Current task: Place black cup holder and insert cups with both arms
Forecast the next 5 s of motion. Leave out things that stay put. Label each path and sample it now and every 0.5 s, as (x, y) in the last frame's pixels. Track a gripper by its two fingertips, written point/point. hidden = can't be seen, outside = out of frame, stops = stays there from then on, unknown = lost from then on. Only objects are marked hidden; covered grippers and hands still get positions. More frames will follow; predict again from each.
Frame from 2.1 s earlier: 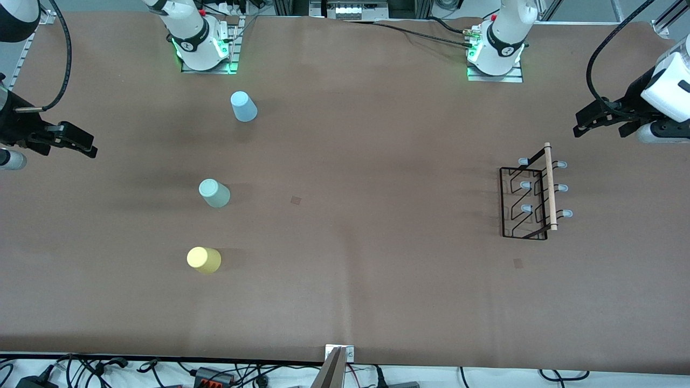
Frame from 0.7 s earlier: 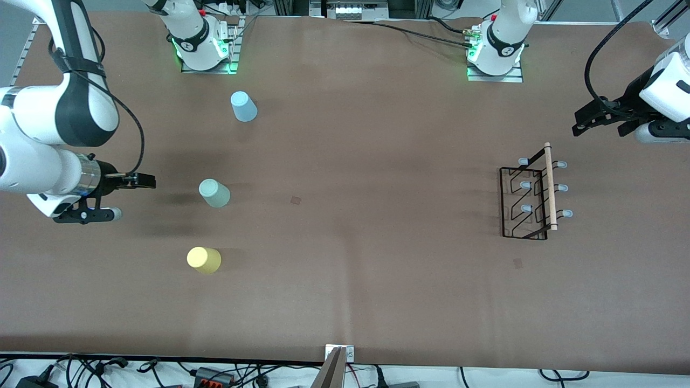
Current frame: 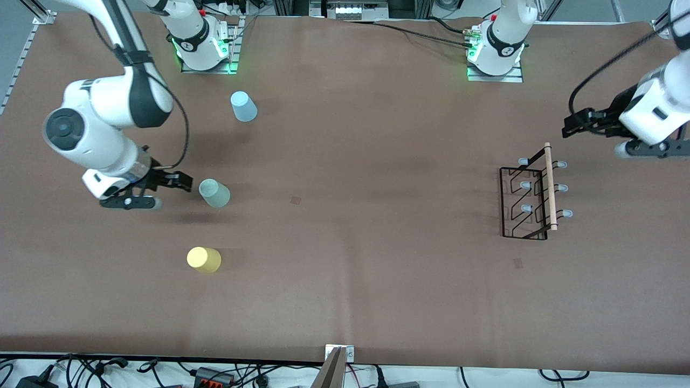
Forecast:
black wire cup holder with wooden handle: (533, 196) (533, 196) (533, 196) (533, 196) (533, 194) (511, 185) (455, 171) (400, 164) (377, 162) stops
pale green cup: (215, 193) (215, 193) (215, 193) (215, 193) (215, 193) (215, 193) (208, 194) (188, 194) (175, 187) (167, 176) (164, 164)
robot's left gripper: (565, 134)/(604, 133) (563, 166)/(599, 166) (540, 189)/(573, 194) (536, 186)/(554, 189) (543, 186)/(548, 187) (535, 175)/(541, 176) (440, 149)/(446, 150) (390, 140)/(396, 140) (375, 148)/(380, 149) (373, 152)/(380, 153) (384, 157)/(413, 158)
robot's right gripper: (157, 189)/(189, 190) (184, 195)/(214, 195) (194, 194)/(222, 194) (195, 194)/(223, 195) (198, 197)/(226, 198) (199, 195)/(226, 196) (202, 197)/(221, 198) (177, 199)/(199, 198) (151, 194)/(175, 193) (142, 179)/(167, 178) (144, 170)/(169, 168)

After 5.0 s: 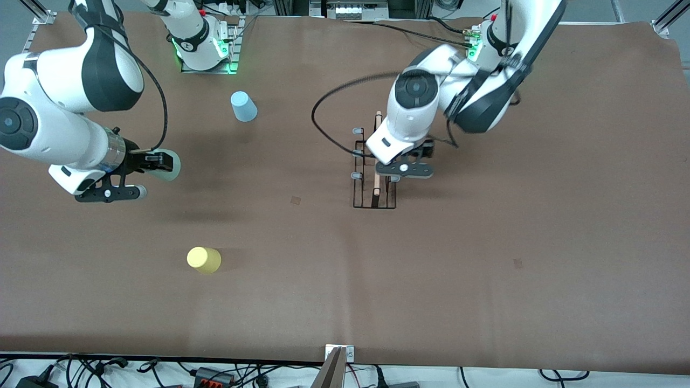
pale green cup: (164, 164) (198, 159) (244, 160) (303, 143) (340, 129) (352, 128) (356, 132) (359, 136) stops
robot's left gripper: (386, 156)/(416, 158) (459, 147)/(501, 149) (526, 152)/(569, 158) (542, 155)/(585, 160) (565, 165)/(608, 167) (579, 163)/(621, 163) (589, 145)/(633, 146) (590, 143)/(633, 144) (589, 147)/(632, 147) stops
robot's right gripper: (144, 169)/(169, 168) (171, 163)/(196, 164) (226, 159)/(249, 164) (290, 140)/(311, 148) (333, 119)/(352, 128) (340, 123)/(358, 132) (344, 127)/(362, 136) (344, 128)/(368, 139) (291, 140)/(322, 148) (195, 197)/(230, 195) (176, 239)/(208, 228)

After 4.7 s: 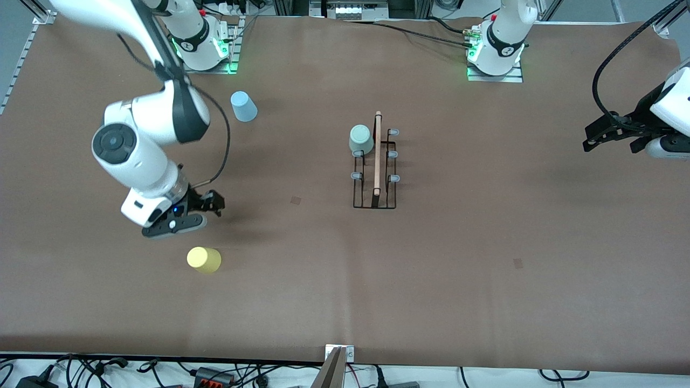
yellow cup: (204, 260) (204, 260) (204, 260) (201, 261) (212, 253) (264, 217) (324, 172) (347, 160) (351, 166) (355, 173) (357, 178)
robot's right gripper: (183, 223)/(216, 215) (177, 253)/(208, 242) (184, 263)/(214, 253) (187, 264)/(213, 255) (185, 267)/(206, 258) (228, 220)/(252, 218) (307, 168)/(329, 174) (334, 154)/(355, 160) (337, 165)/(358, 171) (342, 164)/(363, 169) (338, 164)/(368, 171)

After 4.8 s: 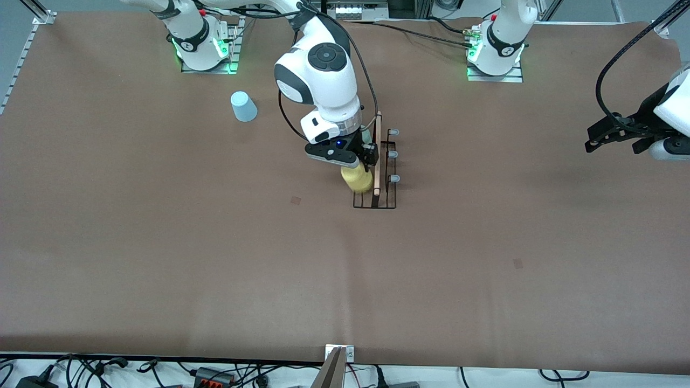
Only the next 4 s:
robot's right gripper: (340, 164)/(367, 170) (314, 171)/(346, 178) (176, 167)/(216, 168) (33, 148)/(79, 152) (22, 133)/(65, 138) (18, 128)/(62, 132) (7, 129)/(53, 133) (7, 129)/(53, 134) (23, 133)/(68, 136)

